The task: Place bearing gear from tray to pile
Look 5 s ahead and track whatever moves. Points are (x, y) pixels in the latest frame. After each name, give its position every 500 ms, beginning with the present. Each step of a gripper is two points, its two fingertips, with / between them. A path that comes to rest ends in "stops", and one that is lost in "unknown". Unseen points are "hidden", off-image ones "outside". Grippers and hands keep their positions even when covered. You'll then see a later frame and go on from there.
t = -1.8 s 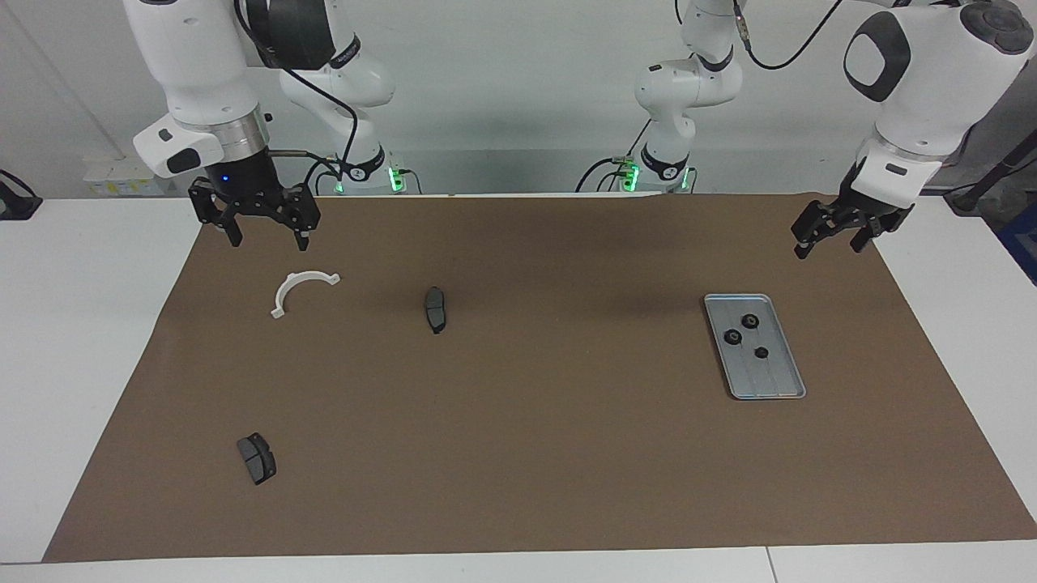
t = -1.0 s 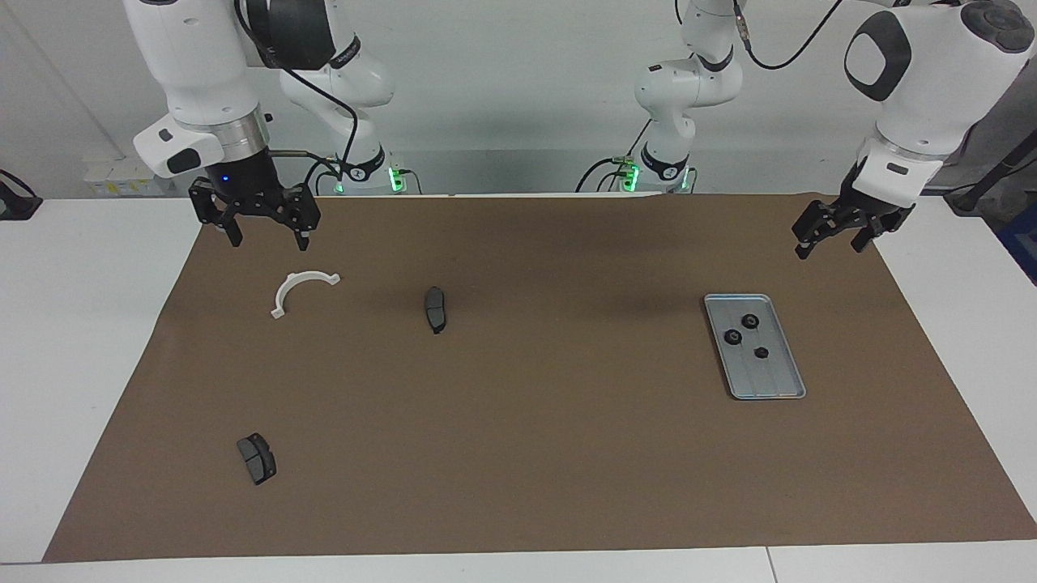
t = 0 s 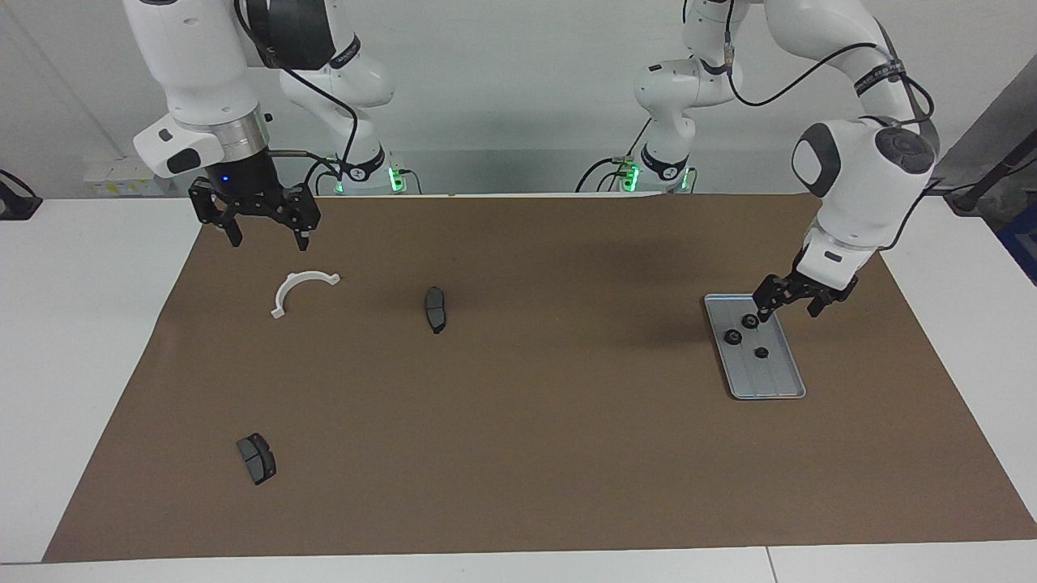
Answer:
small black bearing gear: (762, 351) (762, 351) (762, 351) (762, 351) (760, 352) (741, 359) (687, 366) (604, 354) (571, 340) (554, 333) (538, 325)
robot's left gripper: (765, 318)/(812, 313) (752, 330)/(784, 326) (748, 352)/(774, 349) (752, 357)/(775, 353) (751, 357)/(768, 354) (758, 358)/(768, 356) (677, 371)/(687, 368) (603, 356)/(613, 353) (569, 344)/(579, 341) (550, 336)/(560, 333) (532, 327)/(542, 325)

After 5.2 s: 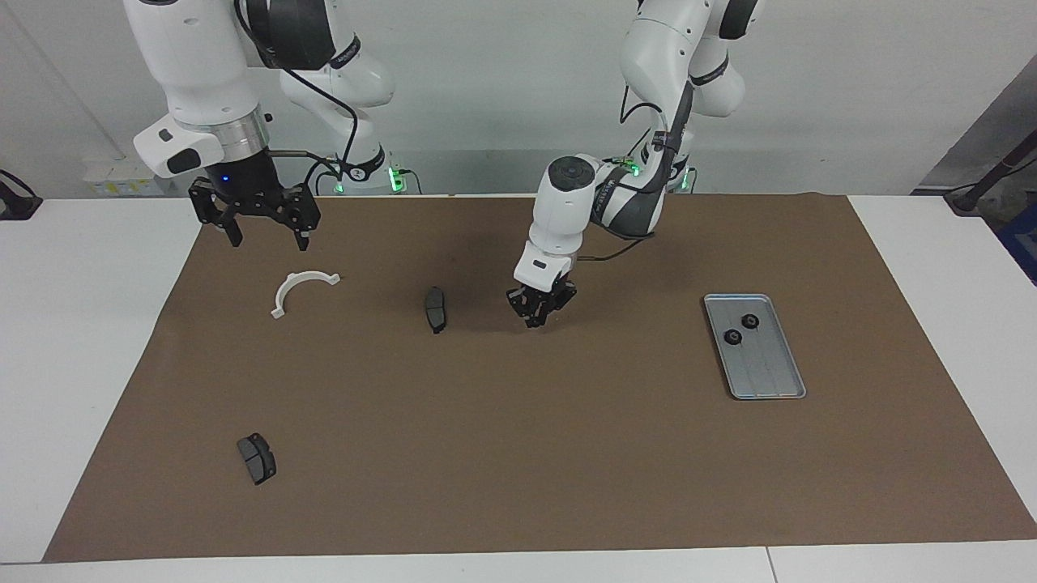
robot's left gripper: (528, 327)/(539, 325) (523, 326)/(533, 324) (515, 322)/(526, 320) (503, 320)/(540, 315) (572, 354)/(609, 345) (671, 361)/(709, 352) (698, 352)/(736, 344) (704, 351)/(742, 344) (713, 350)/(752, 344) (732, 349)/(771, 344) (742, 346)/(782, 343)
robot's right gripper: (239, 242)/(301, 246) (239, 242)/(301, 246) (239, 242)/(301, 246) (239, 242)/(301, 246) (239, 242)/(301, 246) (239, 242)/(301, 246) (239, 242)/(301, 246) (239, 242)/(301, 246) (250, 240)/(312, 243) (301, 238)/(358, 235) (398, 229)/(453, 225)

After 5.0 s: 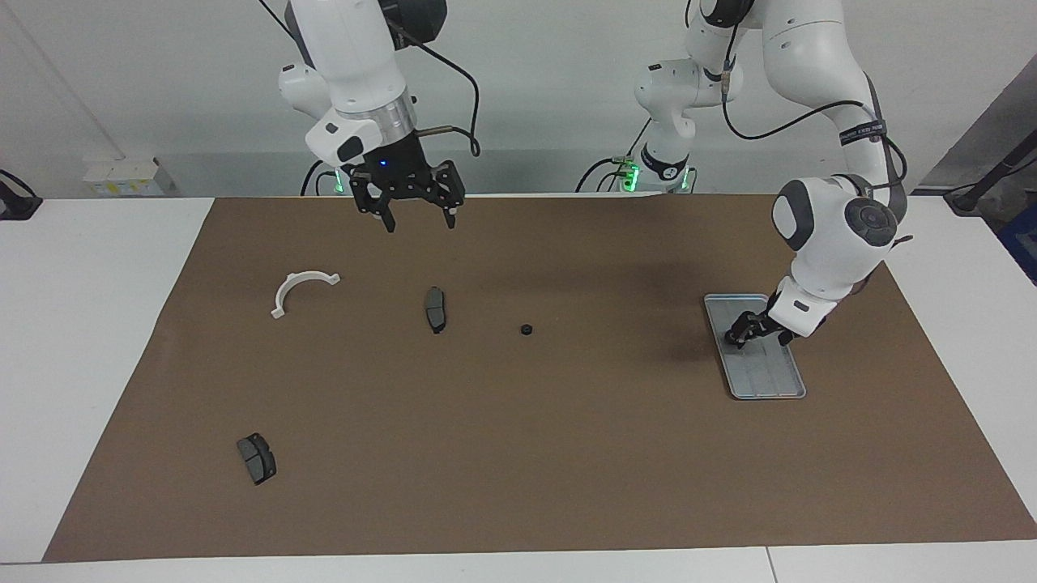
robot's left gripper: (742, 346)/(781, 343) (740, 344)/(779, 341) (729, 339)/(765, 339) (728, 337)/(764, 336) stops
robot's right gripper: (393, 229)/(448, 225) (444, 263)/(494, 260) (465, 282)/(513, 280) (489, 310)/(534, 308) (500, 322)/(543, 321) (512, 330)/(554, 329) (508, 335)/(550, 333) (507, 335)/(548, 334) (509, 336)/(543, 336) (514, 335)/(542, 336) (519, 332)/(545, 333)

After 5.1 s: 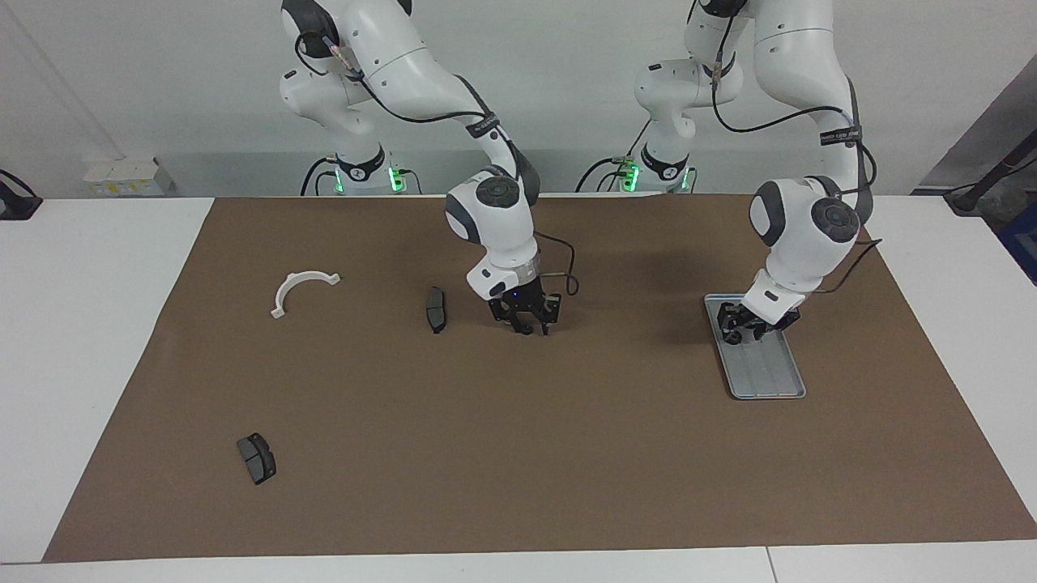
small black bearing gear: (527, 329) (527, 329) (527, 329) (525, 331) (511, 327) (475, 327) (426, 336) (403, 339) (387, 343) (369, 347) (357, 347)
robot's right gripper: (519, 332)/(545, 333) (517, 334)/(541, 334) (516, 336)/(536, 336) (519, 337)/(533, 337) (511, 332)/(524, 332) (457, 332)/(471, 333) (427, 341)/(441, 341) (392, 348)/(406, 346) (379, 350)/(394, 349) (364, 354)/(379, 352) (349, 355)/(364, 352)

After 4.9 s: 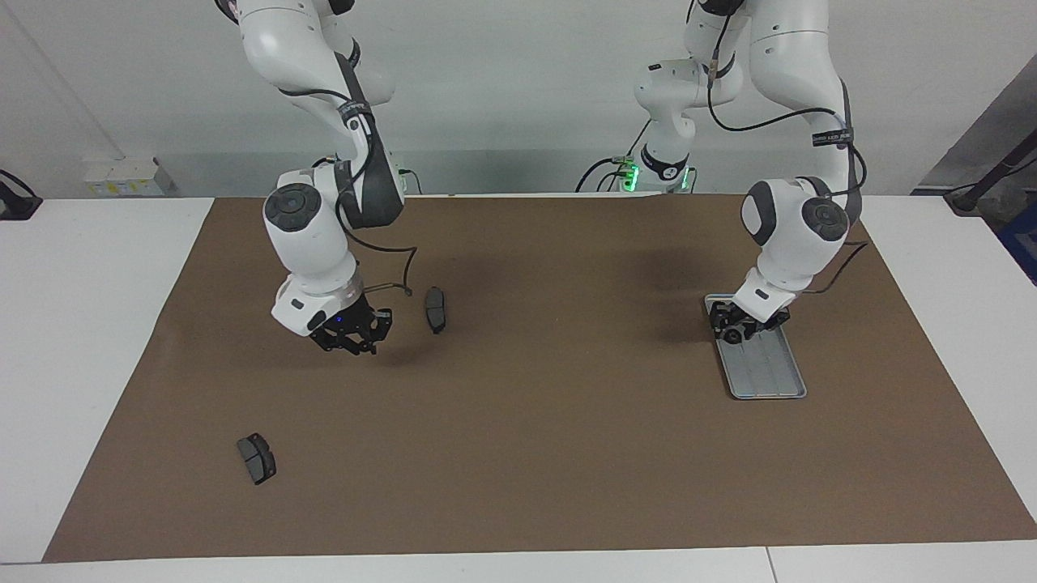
small black bearing gear: (361, 347) (342, 348) (341, 349) (336, 350) (331, 351) (326, 361) (327, 369) stops
black bearing gear: (732, 337) (732, 337) (732, 337) (733, 337) (731, 339) (702, 344) (633, 336) (591, 323) (559, 313) (544, 309) (540, 325)
robot's left gripper: (720, 337)/(748, 338) (738, 339)/(767, 339) (731, 341)/(759, 341) (725, 344)/(748, 344) (729, 345)/(744, 344) (699, 351)/(714, 349) (627, 342)/(641, 339) (588, 331)/(603, 327) (554, 322)/(568, 319) (533, 314)/(547, 312) (528, 320)/(552, 318)
robot's right gripper: (356, 354)/(371, 351) (339, 356)/(354, 353) (334, 356)/(349, 353) (332, 356)/(347, 353) (325, 357)/(340, 354) (321, 366)/(336, 363) (302, 370)/(335, 361) (291, 359)/(339, 348) (271, 300)/(324, 297) (284, 264)/(338, 265) (277, 247)/(330, 253)

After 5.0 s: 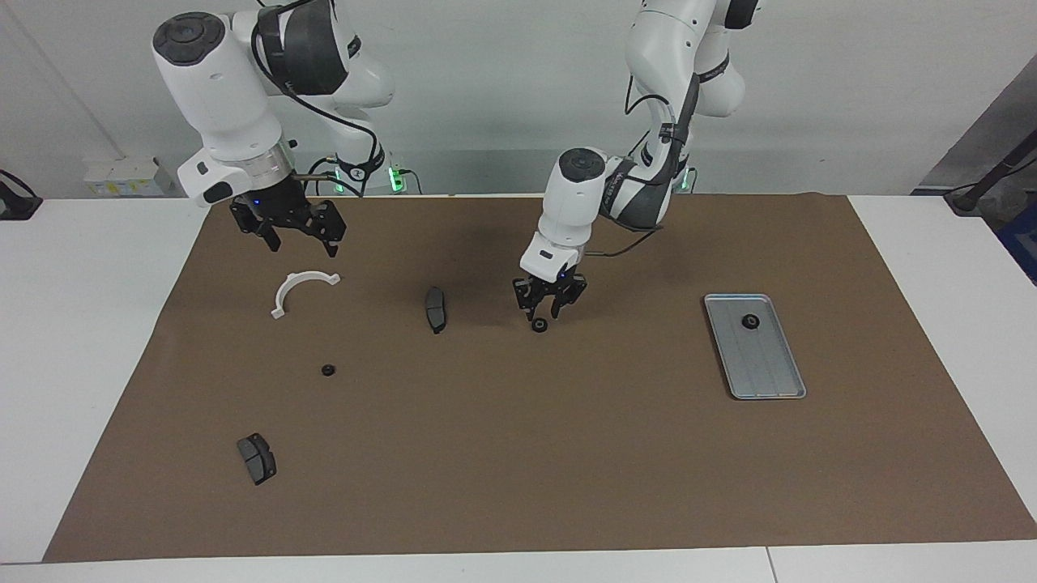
black bearing gear: (540, 325) (540, 325) (540, 325) (540, 325) (540, 325) (540, 325) (540, 325) (540, 325) (514, 329) (431, 326) (357, 332)
robot's left gripper: (529, 320)/(551, 317) (581, 334)/(610, 326) (708, 323)/(741, 315) (739, 316)/(779, 310) (730, 320)/(769, 315) (740, 319)/(774, 315) (742, 323)/(768, 320) (744, 328)/(766, 325) (746, 328)/(762, 326) (749, 330)/(763, 329) (728, 345)/(742, 342)
robot's right gripper: (277, 248)/(330, 253) (310, 246)/(363, 253) (406, 276)/(456, 281) (475, 288)/(523, 291) (503, 295)/(549, 295) (520, 319)/(562, 320) (528, 330)/(553, 329) (532, 332)/(547, 331) (510, 335)/(526, 336) (420, 331)/(436, 333) (330, 341)/(347, 344)

